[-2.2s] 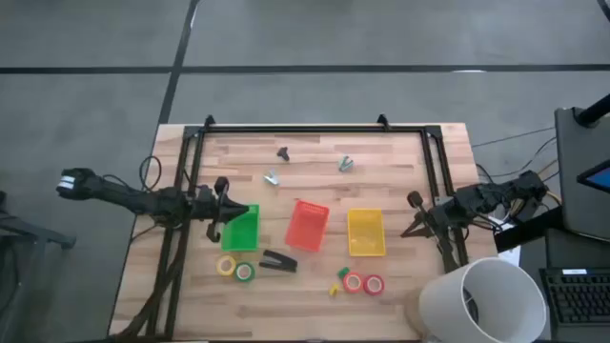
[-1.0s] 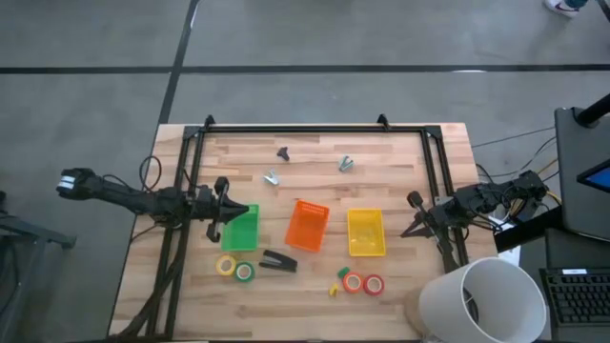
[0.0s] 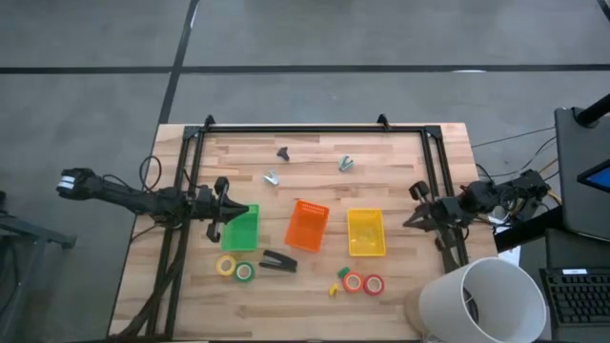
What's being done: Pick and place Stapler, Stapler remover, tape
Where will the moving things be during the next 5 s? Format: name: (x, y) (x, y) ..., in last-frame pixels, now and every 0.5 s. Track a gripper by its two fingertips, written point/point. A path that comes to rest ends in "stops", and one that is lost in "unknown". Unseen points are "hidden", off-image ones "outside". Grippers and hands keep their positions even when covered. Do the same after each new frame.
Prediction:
robot's right gripper: (401, 225)/(401, 225) (374, 230)/(374, 229) (357, 257)/(355, 246) (358, 281)/(358, 269) (359, 293)/(361, 281) (363, 300)/(365, 289) (363, 300)/(365, 289) (364, 301)/(366, 290) (366, 302)/(368, 292) (366, 303)/(368, 293) (370, 306)/(373, 297)

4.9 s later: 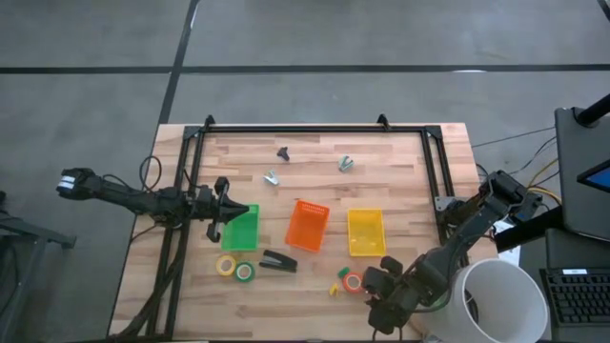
dark red tape roll: (374, 285) hidden hidden hidden hidden hidden hidden (361, 241) (363, 231) hidden hidden
robot's right gripper: (368, 304)/(370, 295) (374, 299)/(376, 290) (371, 295)/(373, 286) (370, 291)/(371, 287) (365, 289)/(365, 287) (360, 281)/(361, 279) (358, 270)/(358, 267) (358, 247)/(359, 245) (362, 235)/(362, 233) stops

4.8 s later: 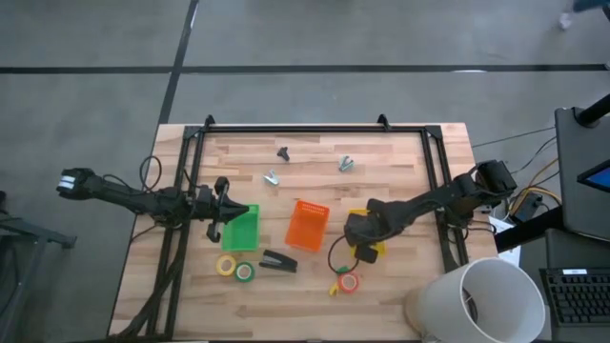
orange-red tape roll: (348, 282) (348, 282) (348, 282) (348, 282) hidden hidden hidden (359, 232) hidden hidden hidden
robot's right gripper: (362, 235)/(363, 232) (361, 233)/(361, 230) (360, 235)/(363, 226) (348, 262)/(349, 251) (348, 295)/(348, 284) (348, 297)/(348, 288) (345, 293)/(345, 291) (354, 252)/(354, 250) (364, 235)/(365, 233) (360, 233)/(361, 231) (358, 231)/(359, 228)

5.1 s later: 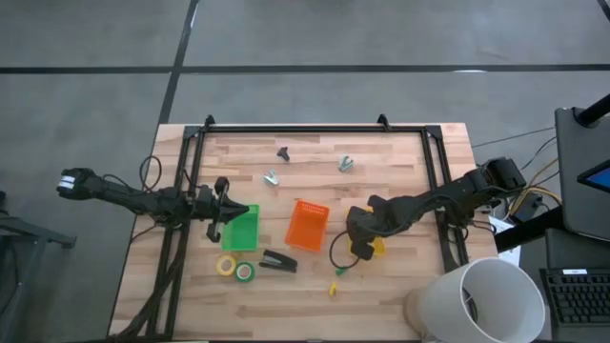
robot's right gripper: (358, 231)/(359, 228) (361, 231)/(362, 228) (358, 230)/(359, 227) (357, 230)/(359, 226) (347, 232)/(350, 223) (334, 236)/(336, 229) (337, 237)/(338, 234) (338, 239)/(338, 239) (338, 252)/(338, 252) (335, 278)/(333, 269) (341, 278)/(337, 265)

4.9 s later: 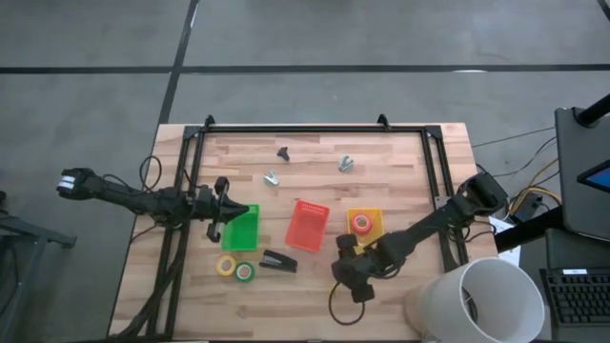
robot's right gripper: (341, 279)/(337, 266) (340, 277)/(335, 264) (339, 281)/(335, 268) (342, 277)/(339, 269) (336, 275)/(334, 272) (315, 261)/(314, 256) (308, 222)/(308, 218) (307, 215)/(308, 211) (309, 220)/(310, 216) (308, 224)/(309, 215) (315, 266)/(315, 257)

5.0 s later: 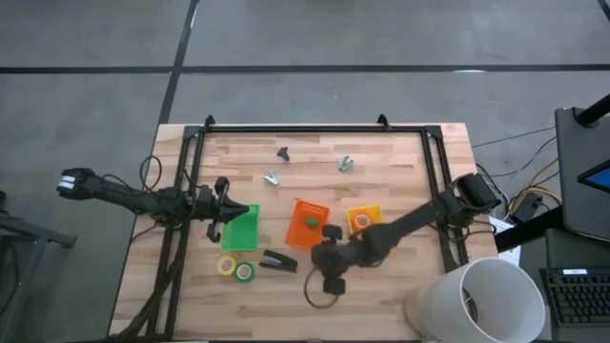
robot's right gripper: (315, 266)/(315, 257) (326, 293)/(327, 281) (334, 301)/(334, 281) (335, 298)/(334, 281) (335, 295)/(334, 281) (334, 295)/(333, 282) (330, 290)/(329, 278) (312, 262)/(312, 250) (306, 229)/(308, 218) (303, 230)/(307, 215) (284, 266)/(284, 246)

